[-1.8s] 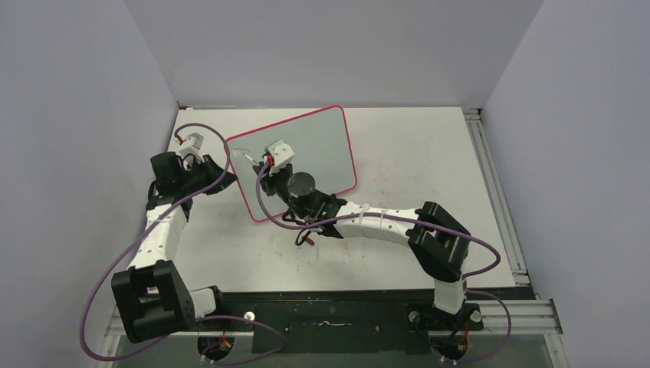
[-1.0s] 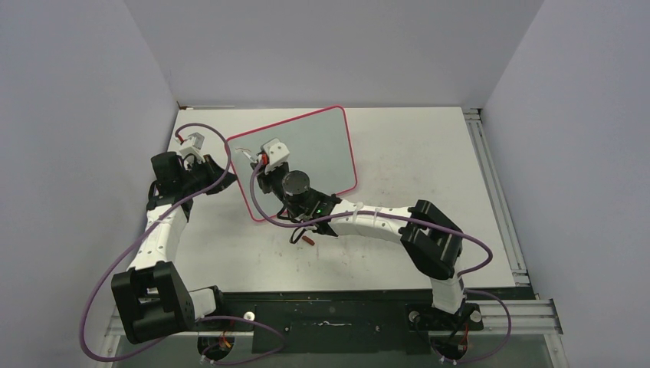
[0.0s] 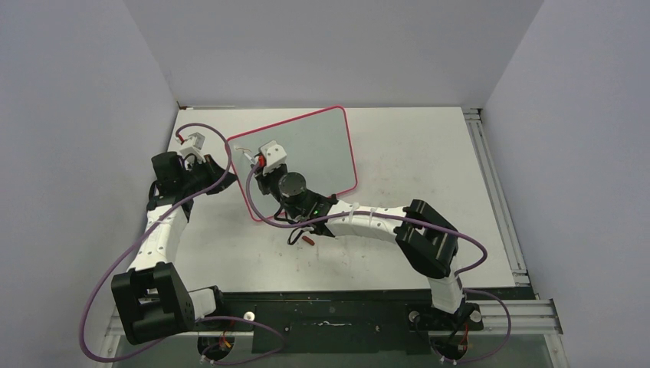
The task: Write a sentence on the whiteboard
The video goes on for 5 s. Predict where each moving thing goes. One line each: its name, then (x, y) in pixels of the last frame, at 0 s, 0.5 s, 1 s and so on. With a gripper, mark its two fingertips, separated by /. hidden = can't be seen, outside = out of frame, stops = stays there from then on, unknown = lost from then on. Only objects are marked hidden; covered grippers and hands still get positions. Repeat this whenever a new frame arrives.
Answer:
white marker pen: (252, 162) (256, 172) (257, 175) (255, 173) (260, 166) stops
robot's right gripper: (253, 164)/(257, 161) (258, 176)/(261, 174) (258, 177)/(261, 175) (254, 175)/(257, 173) (260, 167)/(264, 164) (263, 164)/(267, 162) (263, 165)/(267, 163) stops

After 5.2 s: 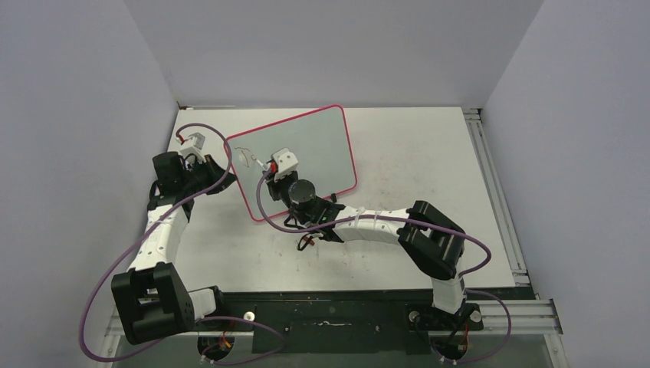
white marker pen: (264, 168) (265, 168) (267, 168) (268, 165) (268, 163) (270, 162) (271, 163) (274, 165) (275, 162) stops
robot's right gripper: (265, 170)/(269, 168) (264, 164)/(268, 162) (266, 169)/(270, 166) (267, 166)/(271, 164) (267, 164)/(271, 161) (270, 163)/(274, 160) (272, 166)/(276, 164) (273, 169)/(277, 167) (274, 164)/(278, 162) stops

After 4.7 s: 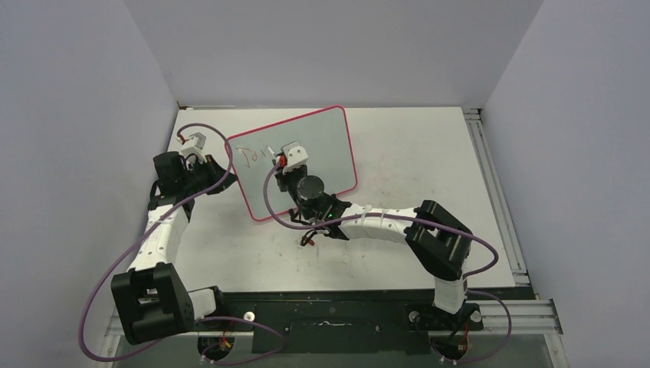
white marker pen: (275, 158) (276, 161) (275, 168) (275, 172) (279, 171) (282, 170) (284, 166) (286, 160) stops
robot's right gripper: (275, 159)/(279, 157) (275, 160)/(279, 158) (275, 170)/(279, 168) (272, 179)/(276, 177) (272, 183)/(276, 181) (279, 170)/(283, 168) (285, 163)/(289, 161) (285, 161)/(289, 159) (287, 154)/(291, 152) stops

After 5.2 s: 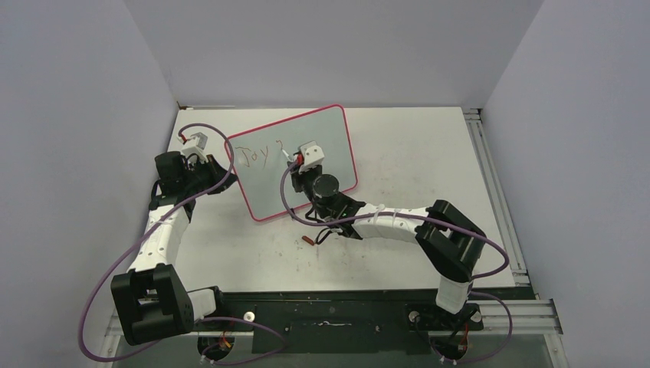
white marker pen: (290, 161) (290, 164) (292, 162) (293, 154) (292, 151) (291, 150) (289, 148) (298, 151) stops
robot's right gripper: (290, 161)/(294, 159) (290, 166)/(294, 164) (291, 165)/(295, 163) (290, 154)/(293, 151) (291, 152)/(295, 150) (290, 150)/(294, 148) (289, 149)/(293, 147) (299, 151)/(303, 149) stops

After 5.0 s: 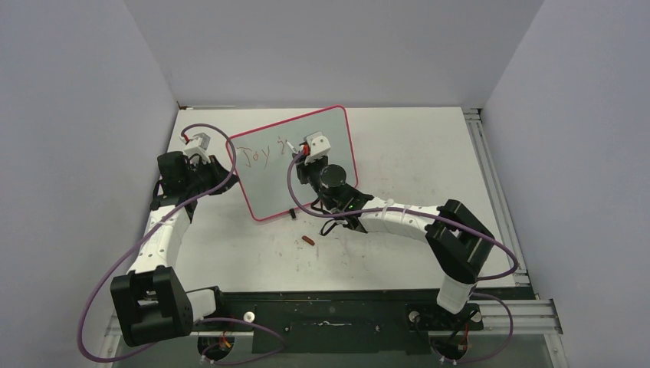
white marker pen: (297, 152) (296, 155) (296, 159) (297, 162) (297, 166) (296, 168) (311, 151) (319, 148) (316, 152) stops
robot's right gripper: (295, 153)/(299, 151) (294, 155)/(298, 153) (295, 160)/(299, 158) (300, 161)/(304, 159) (296, 167)/(300, 165) (295, 170)/(299, 168) (310, 150)/(315, 148) (316, 150)/(320, 148) (314, 154)/(318, 152) stops

